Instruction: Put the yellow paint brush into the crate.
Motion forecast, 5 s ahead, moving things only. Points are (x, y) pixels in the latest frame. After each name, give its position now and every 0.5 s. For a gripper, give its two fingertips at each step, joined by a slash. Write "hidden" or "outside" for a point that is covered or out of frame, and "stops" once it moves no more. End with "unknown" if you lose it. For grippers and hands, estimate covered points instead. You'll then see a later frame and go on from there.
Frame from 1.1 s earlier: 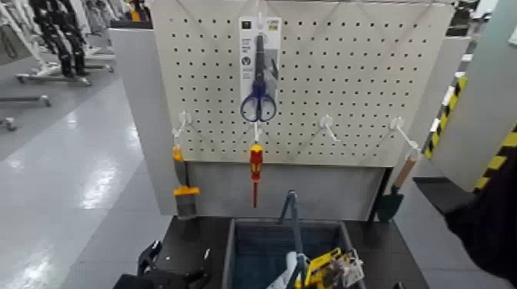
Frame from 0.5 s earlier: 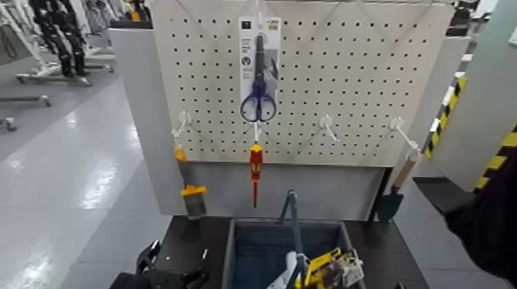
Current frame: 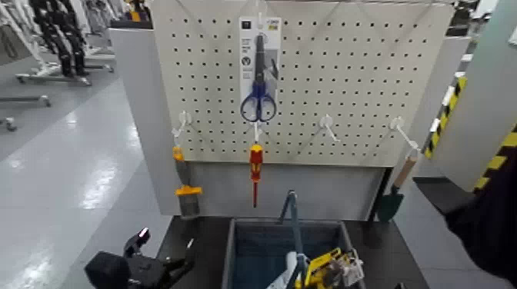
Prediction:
yellow and gray paint brush: (187, 187) (187, 187) (186, 187) (187, 187) (189, 186) (187, 186) (187, 186) (189, 188) (192, 189) (195, 191) (200, 189)
robot's left gripper: (149, 235)/(194, 245) (143, 213)/(183, 225) (145, 198)/(180, 212) (151, 183)/(181, 199) (158, 172)/(185, 189) (171, 164)/(194, 182) (183, 159)/(204, 177) (195, 161)/(207, 170) (202, 166)/(202, 167) (202, 166)/(203, 167) (206, 163)/(207, 164)

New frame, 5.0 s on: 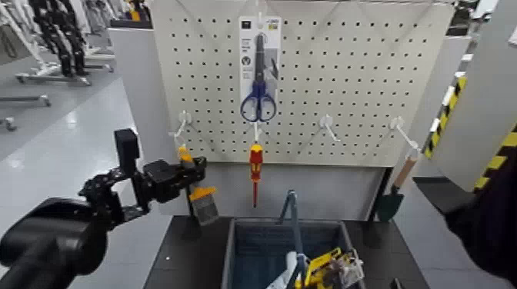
yellow and gray paint brush: (200, 189) (206, 185) (221, 190) (238, 210) (254, 230) (262, 243) (267, 256) (266, 268) (264, 274) stops
robot's left gripper: (206, 163)/(207, 164) (210, 155)/(211, 155) (223, 160)/(224, 161) (237, 177)/(238, 178) (253, 200)/(254, 200) (263, 216)/(264, 216) (269, 225)/(272, 225) (255, 218)/(274, 221) (236, 203)/(266, 212) (214, 197)/(248, 208) (188, 201)/(228, 214)

